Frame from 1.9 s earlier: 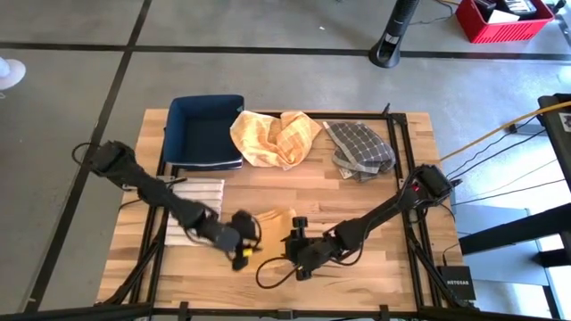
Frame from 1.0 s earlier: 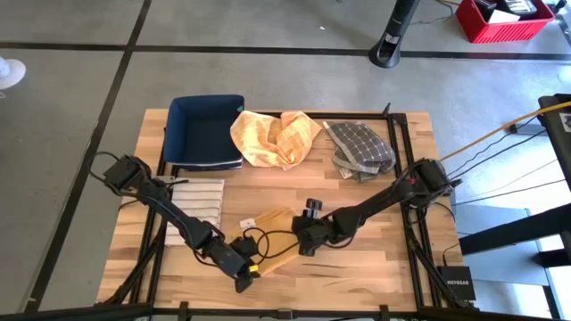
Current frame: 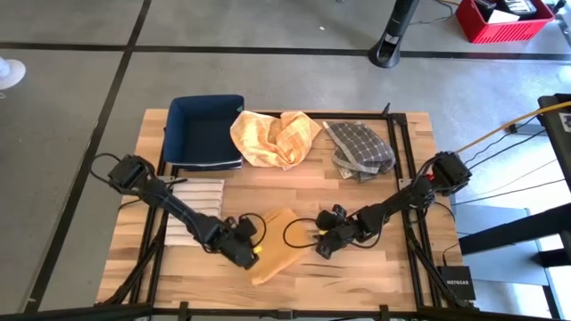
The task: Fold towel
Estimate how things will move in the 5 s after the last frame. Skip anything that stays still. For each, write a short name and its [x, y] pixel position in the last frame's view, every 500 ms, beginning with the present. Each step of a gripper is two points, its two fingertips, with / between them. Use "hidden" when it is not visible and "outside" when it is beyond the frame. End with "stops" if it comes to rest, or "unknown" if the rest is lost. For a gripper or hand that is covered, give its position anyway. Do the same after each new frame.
plain orange towel: [272, 246] [272, 254] [272, 256] [272, 256] [266, 248] [257, 236] [253, 229] [251, 223] [248, 217] stops
robot's left gripper: [251, 242]/[255, 248] [263, 251]/[265, 259] [290, 213]/[290, 225] [288, 214]/[286, 224] [284, 218]/[283, 226] [264, 207]/[264, 207] [242, 186]/[243, 189] [261, 184]/[263, 194] [262, 153]/[263, 162] [259, 147]/[260, 152] [273, 163]/[273, 163]
robot's right gripper: [313, 235]/[317, 226] [309, 224]/[314, 215] [326, 227]/[330, 216] [329, 222]/[333, 211] stops

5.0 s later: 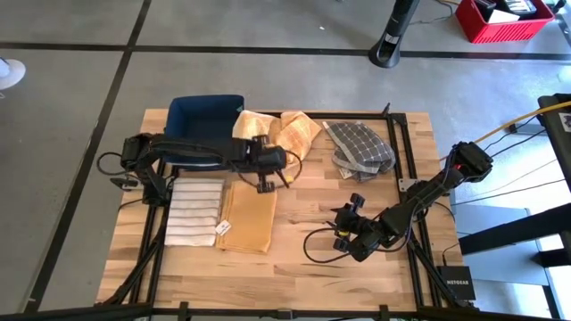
orange checked towel: [276, 139] [276, 139] [277, 140] [287, 146] [300, 175] [308, 193] [310, 195] [311, 195] [311, 194] [310, 194] [311, 208]
robot's left gripper: [273, 163]/[273, 163] [272, 155]/[272, 159] [254, 146]/[256, 158] [261, 159]/[261, 160] [311, 186]/[311, 186] [311, 184]/[311, 184] [312, 184]/[312, 185] [315, 183]/[315, 183] [314, 185]/[314, 186] [312, 183]/[313, 185] [279, 203]/[280, 210]
robot's right gripper: [326, 221]/[331, 210] [326, 222]/[330, 211] [326, 222]/[330, 211] [326, 222]/[330, 211] [323, 237]/[324, 225] [322, 232]/[324, 220] [309, 232]/[312, 220] [306, 222]/[310, 213] [310, 214]/[312, 210] [321, 216]/[321, 215] [348, 236]/[349, 235]

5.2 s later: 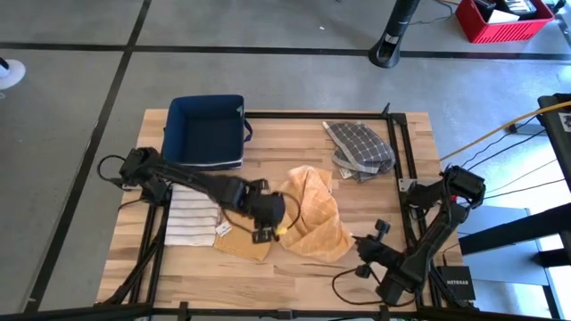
orange checked towel: [311, 215] [310, 216] [310, 219] [308, 223] [305, 225] stops
robot's left gripper: [272, 210]/[272, 218] [262, 191]/[261, 197] [276, 216]/[274, 224] [262, 250]/[261, 258] [254, 258]/[253, 267] [257, 256]/[256, 263] [252, 260]/[251, 268] [255, 263]/[253, 270] [257, 261]/[255, 268] [263, 256]/[262, 263] [265, 257]/[264, 264]

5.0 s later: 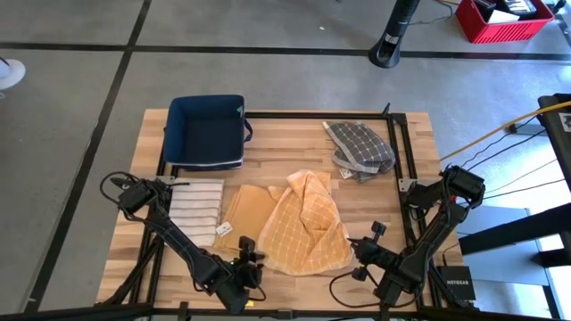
orange checked towel: [304, 227] [304, 227] [304, 227] [304, 224] [303, 209] [302, 194] [305, 171] [314, 136] [311, 116] [316, 108] [320, 101]
robot's left gripper: [265, 257]/[264, 264] [265, 256]/[264, 264] [265, 259]/[265, 259] [267, 261]/[267, 261] [258, 241]/[258, 242] [236, 190]/[236, 191] [207, 115]/[207, 115] [203, 67]/[204, 68] [192, 29]/[193, 30] [219, 0]/[220, 0] outside
robot's right gripper: [347, 240]/[347, 239] [347, 240]/[347, 239] [347, 240]/[347, 239] [348, 241]/[348, 241] [355, 242]/[355, 242] [365, 191]/[365, 190] [395, 114]/[396, 113] [422, 64]/[423, 63] [447, 30]/[448, 29] [468, 4]/[470, 3] outside

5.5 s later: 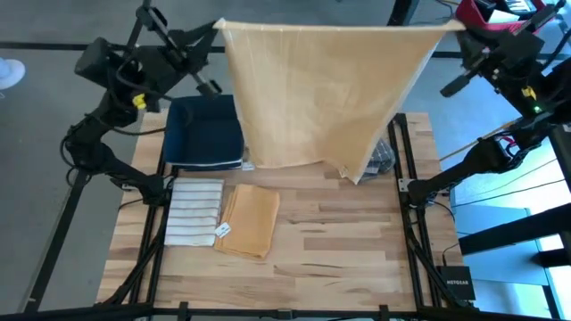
orange checked towel: [324, 94] [296, 134] [296, 191] [297, 233] [294, 246] [291, 248] [291, 246] [292, 245] [292, 241] [293, 237] [293, 232]
robot's left gripper: [215, 22]/[216, 23] [202, 79]/[202, 79] [221, 160]/[221, 160] [235, 252]/[234, 252] [219, 311]/[219, 312] outside outside [222, 283]/[222, 283] [242, 235]/[242, 235] [245, 202]/[246, 202] [244, 182]/[244, 182]
robot's right gripper: [455, 19]/[456, 18] [403, 85]/[403, 84] [385, 185]/[386, 183] [376, 267]/[376, 266] [357, 314]/[357, 313] outside outside [354, 293]/[354, 292] [344, 256]/[345, 255] [368, 219]/[368, 218] [367, 206]/[368, 206]

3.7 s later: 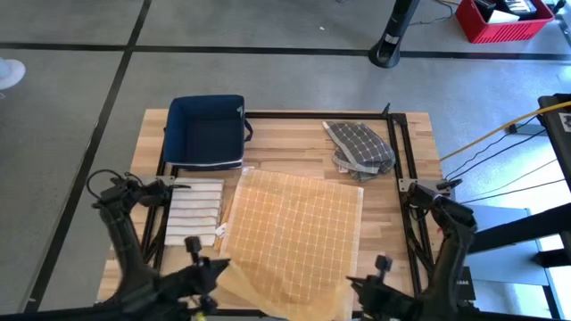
orange checked towel: [292, 244] [292, 240] [293, 235] [294, 230] [293, 229] [293, 226] stops
robot's left gripper: [231, 259]/[231, 259] [245, 222]/[245, 222] [245, 188]/[245, 188] [245, 193]/[245, 193] [241, 194]/[241, 195] [233, 167]/[233, 167] [240, 168]/[240, 168] [240, 164]/[240, 164] [240, 172]/[243, 180] [246, 223]/[247, 233] [236, 257]/[237, 267]
robot's right gripper: [346, 277]/[347, 276] [352, 243]/[353, 243] [370, 211]/[370, 211] [364, 214]/[364, 213] [360, 214]/[360, 214] [363, 193]/[364, 192] [362, 190]/[363, 189] [357, 184]/[358, 184] [360, 187]/[367, 180] [334, 242]/[338, 227] [343, 283]/[344, 268]

